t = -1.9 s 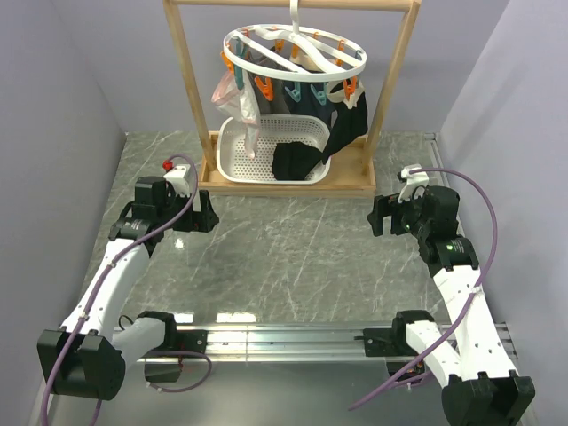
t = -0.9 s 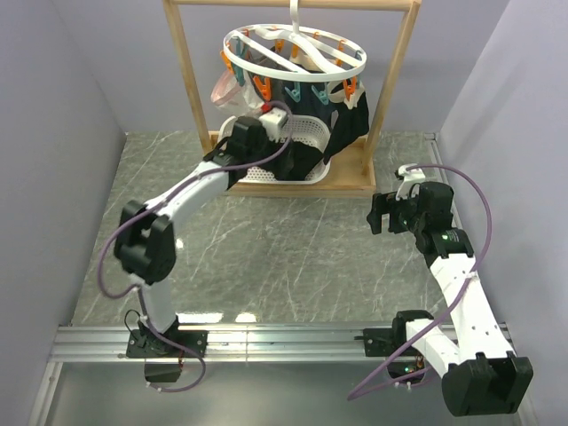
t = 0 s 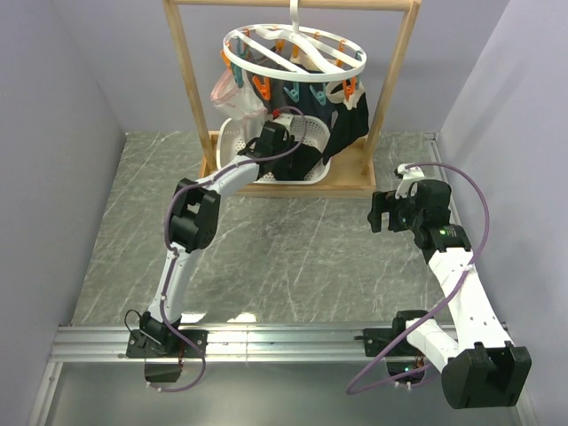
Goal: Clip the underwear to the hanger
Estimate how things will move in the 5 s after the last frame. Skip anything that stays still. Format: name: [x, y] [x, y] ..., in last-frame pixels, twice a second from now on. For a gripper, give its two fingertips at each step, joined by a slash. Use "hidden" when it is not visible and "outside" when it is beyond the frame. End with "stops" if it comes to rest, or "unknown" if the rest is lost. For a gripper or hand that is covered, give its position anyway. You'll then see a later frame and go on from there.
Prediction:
black underwear: [295, 161] [296, 160] [283, 177] [264, 255] [278, 266] [278, 268] [278, 268] [278, 268] [279, 264] [284, 217] [294, 224]
robot's left gripper: [282, 159]/[291, 161] [290, 145]/[290, 145] [281, 167]/[281, 167] [271, 220]/[271, 220] [302, 227]/[300, 232] [232, 229]/[242, 241] [224, 251]/[240, 249] [226, 274]/[237, 270] [237, 270]/[237, 270] [232, 211]/[232, 211] [216, 212]/[216, 212]
robot's right gripper: [369, 216]/[397, 212] [369, 215]/[398, 210] [368, 213]/[396, 208] [362, 215]/[388, 206] [357, 218]/[380, 208] [328, 231]/[344, 224] [317, 234]/[329, 232] [313, 235]/[323, 234] [314, 234]/[314, 234] [336, 193]/[336, 193] [352, 213]/[352, 213]

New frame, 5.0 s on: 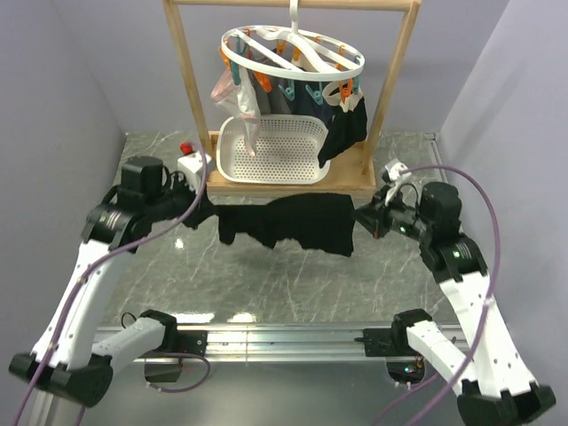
black underwear: [295, 223] [291, 245] [289, 254] stops
robot's left gripper: [217, 209]/[217, 209] [235, 232]/[235, 232] [220, 198]/[244, 207] [187, 151]/[217, 162] [219, 96]/[240, 105] [250, 74]/[274, 76] [255, 83]/[275, 84] [255, 83]/[277, 84] [247, 76]/[272, 78] [246, 90]/[270, 93] [249, 83]/[273, 85]
robot's right gripper: [351, 211]/[351, 211] [344, 229]/[344, 229] [345, 210]/[362, 209] [362, 186]/[392, 179] [339, 156]/[365, 145] [330, 147]/[356, 133] [329, 150]/[355, 134] [328, 151]/[354, 135] [327, 153]/[353, 136] stops

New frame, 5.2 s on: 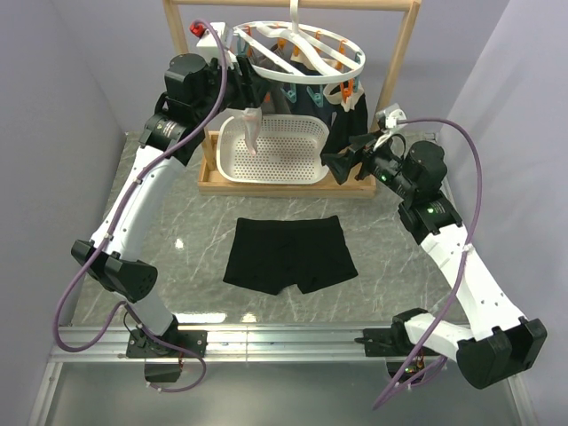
robot's right gripper: [323, 154]/[348, 138] [311, 157]/[333, 140] [295, 146]/[312, 131] [268, 122]/[281, 108] [264, 107]/[278, 91] [259, 109]/[271, 94] [261, 89]/[262, 89] stops

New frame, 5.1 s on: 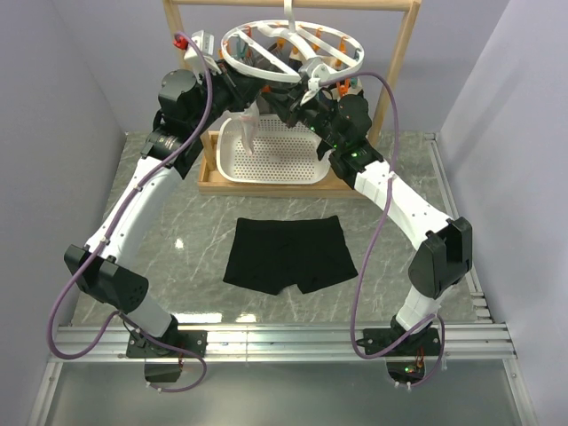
black underwear: [289, 255] [289, 255] [289, 255] [289, 255] [289, 255] [288, 255] [288, 255] [290, 256] [296, 260] [288, 234] [284, 202]
robot's right gripper: [262, 93]/[264, 90] [266, 138]/[277, 123] [256, 207]/[267, 191] [246, 223]/[259, 210] [253, 237]/[265, 222] [249, 238]/[261, 222] [246, 234]/[257, 217] [251, 234]/[256, 225] [267, 239]/[267, 239] [270, 188]/[270, 188] [278, 161]/[278, 161]

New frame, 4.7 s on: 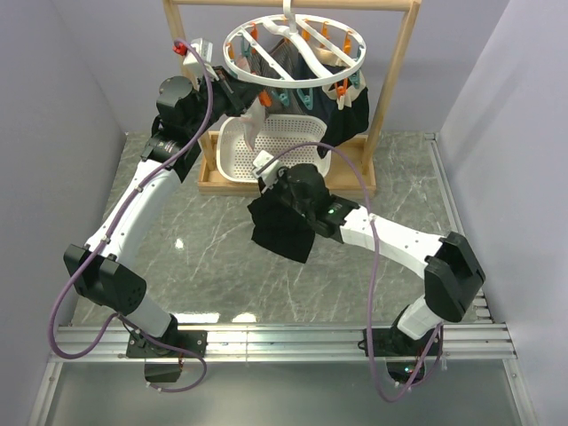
black underwear: [284, 222] [285, 183] [286, 173] [287, 167] [289, 165] [290, 164] [292, 159] [289, 154] [290, 152] stops
robot's right gripper: [275, 176]/[275, 176] [282, 144]/[282, 144] [282, 132]/[282, 132] [281, 127]/[281, 127] [282, 124]/[282, 124] [284, 121]/[284, 121] [284, 110]/[284, 110] [282, 101]/[282, 101] stops

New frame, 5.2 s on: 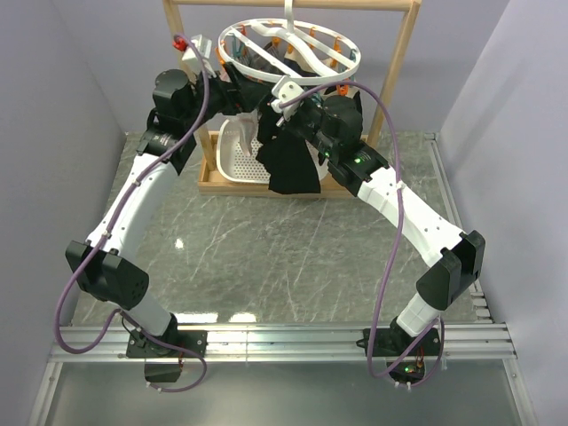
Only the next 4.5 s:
black underwear: [286, 149] [273, 154] [260, 160] [261, 159] [257, 157] [248, 156] [248, 165] stops
robot's left gripper: [247, 88]/[268, 87] [231, 93]/[250, 91] [217, 145]/[238, 151] [247, 176]/[270, 184] [258, 166]/[258, 166] [238, 166]/[238, 166] [241, 178]/[241, 178] [244, 175]/[244, 175] stops
robot's right gripper: [281, 100]/[281, 100] [270, 119]/[275, 112] [280, 162]/[289, 148] [300, 170]/[305, 166] [296, 169]/[302, 166] [276, 176]/[285, 176] [274, 174]/[277, 178] [271, 179]/[271, 186] [267, 185]/[266, 198] [259, 189]/[258, 203]

